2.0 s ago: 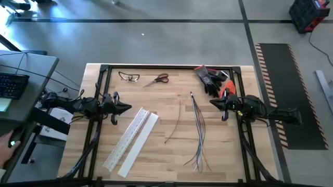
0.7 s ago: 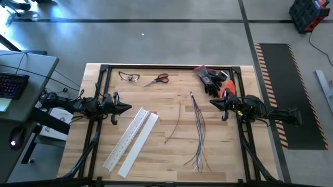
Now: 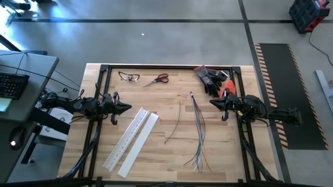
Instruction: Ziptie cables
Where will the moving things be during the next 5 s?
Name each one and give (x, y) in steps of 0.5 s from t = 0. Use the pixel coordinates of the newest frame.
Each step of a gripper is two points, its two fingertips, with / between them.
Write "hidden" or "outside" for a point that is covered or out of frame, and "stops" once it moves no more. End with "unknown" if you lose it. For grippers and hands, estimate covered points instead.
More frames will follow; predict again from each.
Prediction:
white slotted cable duct: (126, 139) (126, 139) (126, 139) (126, 139) (125, 139) (119, 133) (120, 118) (121, 108) (120, 113) stops
robot's left gripper: (132, 107)/(132, 107) (130, 102)/(130, 102) (139, 100)/(141, 104) (136, 110)/(141, 115) (134, 119)/(137, 122) (129, 116)/(129, 116) (127, 98)/(127, 98) (126, 91)/(126, 91) (122, 94)/(123, 94) (127, 88)/(131, 91) (142, 107)/(146, 111)

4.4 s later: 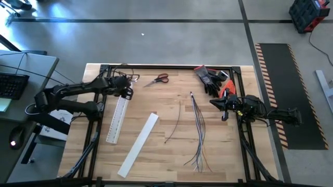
robot's left gripper: (122, 91)/(126, 93) (139, 102)/(143, 106) (153, 118)/(156, 123) (154, 129)/(158, 136) (161, 130)/(164, 139) (150, 124)/(157, 132) (145, 125)/(153, 132) (143, 128)/(151, 134) (146, 130)/(148, 132) (140, 128)/(144, 131) (141, 132)/(146, 138)

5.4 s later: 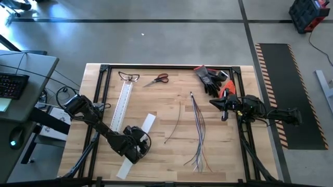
flat white duct cover: (136, 146) (136, 143) (136, 143) (136, 143) (136, 142) (135, 134) (146, 125) (147, 125) (147, 125) (141, 119) (142, 120)
robot's left gripper: (143, 133)/(148, 138) (141, 129)/(147, 137) (138, 128)/(146, 135) (137, 131)/(145, 136) (138, 131)/(143, 135) (137, 122)/(143, 125) (135, 107)/(139, 108) (144, 109)/(148, 112) (144, 119)/(146, 120) (139, 116)/(139, 116) (134, 104)/(134, 104)

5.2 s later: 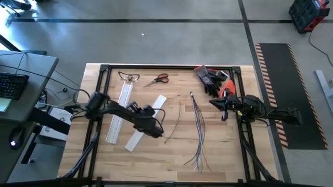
flat white duct cover: (146, 123) (146, 123) (146, 123) (146, 123) (145, 123) (139, 120) (132, 118) stops
robot's left gripper: (138, 109)/(138, 109) (146, 112)/(149, 114) (148, 114)/(155, 120) (147, 115)/(154, 122) (146, 117)/(151, 121) (140, 113)/(143, 115) (132, 110)/(135, 111) (127, 106)/(133, 108) (159, 122)/(163, 128) (167, 132)/(170, 138) (164, 142)/(166, 149)

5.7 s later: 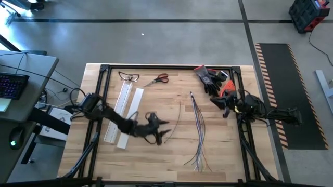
thin dark zip tie: (176, 124) (176, 124) (176, 124) (176, 124) (176, 124) (177, 125) (182, 128) (194, 127) (198, 128) (197, 131) (196, 132)
robot's left gripper: (169, 123)/(171, 130) (162, 113)/(164, 119) (157, 116)/(161, 122) (155, 126)/(157, 132) (153, 127)/(156, 133) (153, 127)/(156, 133) (153, 127)/(156, 133) (169, 134)/(171, 141) (191, 135)/(192, 143) (199, 133)/(200, 140) (196, 133)/(196, 134)
robot's right gripper: (210, 99)/(210, 99) (209, 99)/(209, 99) (201, 123)/(201, 123) (180, 140)/(178, 136) (168, 145)/(166, 141) (165, 141)/(165, 140) (163, 144)/(163, 144) (191, 138)/(191, 138) (199, 144)/(199, 144) stops

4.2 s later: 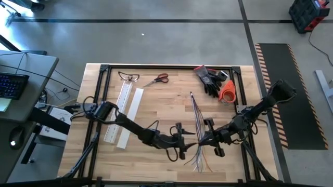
thin dark zip tie: (198, 129) (197, 131) (195, 132) (189, 132) (183, 133) (182, 132) stops
robot's left gripper: (196, 134)/(197, 142) (199, 134)/(199, 138) (191, 135)/(191, 135) (179, 135)/(179, 136) (164, 135)/(165, 137) (167, 134)/(168, 136) (168, 134)/(168, 135) (168, 134)/(169, 135) (168, 134)/(169, 136) (168, 139)/(168, 141) (168, 141)/(168, 143)
robot's right gripper: (199, 145)/(199, 145) (199, 146)/(199, 146) (196, 149)/(196, 149) (184, 150)/(184, 150) (179, 157)/(179, 157) (176, 157)/(176, 157) (176, 154)/(176, 154) (178, 156)/(174, 153) (177, 146)/(175, 141) (189, 132)/(188, 127) (193, 127)/(193, 122)

